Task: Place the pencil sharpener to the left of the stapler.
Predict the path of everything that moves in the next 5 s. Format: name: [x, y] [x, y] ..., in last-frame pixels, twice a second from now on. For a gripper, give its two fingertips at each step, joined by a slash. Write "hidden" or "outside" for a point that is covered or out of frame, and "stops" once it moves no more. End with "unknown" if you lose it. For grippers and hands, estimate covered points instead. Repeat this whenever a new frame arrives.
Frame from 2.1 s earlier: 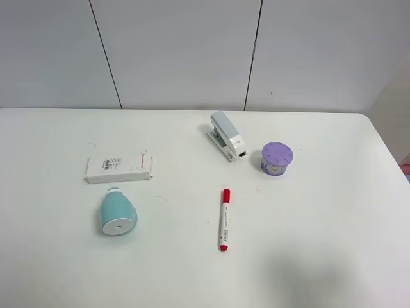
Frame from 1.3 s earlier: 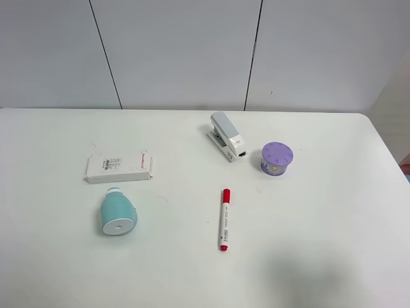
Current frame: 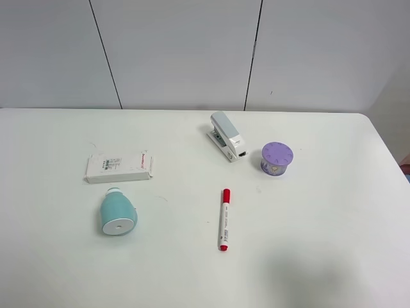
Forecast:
black robot gripper: outside outside outside outside [17, 183]/[73, 169] [64, 197]/[115, 190] [83, 212]/[131, 204] [96, 215]/[140, 209] [97, 214]/[141, 209] [96, 218]/[140, 214] [97, 219]/[140, 215]

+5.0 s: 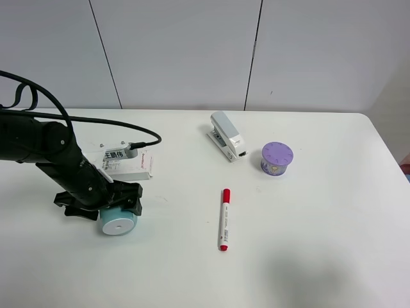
teal pencil sharpener: [119, 213] [119, 213] [119, 213] [119, 214] [119, 215] [117, 217] [119, 194] [138, 167] [160, 142] [179, 139] [194, 132]
black robot gripper: [97, 219]/[140, 215] [100, 221]/[143, 216] [101, 221]/[142, 216] [100, 220]/[140, 217] [100, 220]/[138, 217] [97, 222]/[136, 220] [99, 196]/[139, 197] [119, 167]/[156, 171] [143, 139]/[177, 147] [163, 137]/[195, 146] [179, 130]/[209, 137]

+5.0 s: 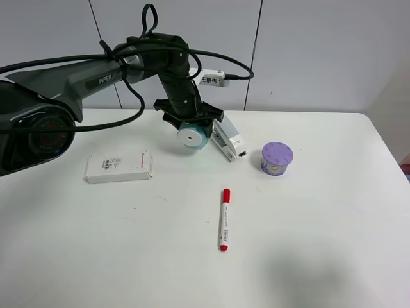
teal pencil sharpener: [194, 132] [195, 140] [197, 144] stops
black robot gripper: [179, 130]/[209, 137] [181, 138]/[210, 145] [183, 143]/[212, 150] [182, 142]/[214, 151] [180, 138]/[215, 149] [173, 97]/[212, 108] [108, 43]/[147, 52] [38, 0]/[76, 7] outside outside outside

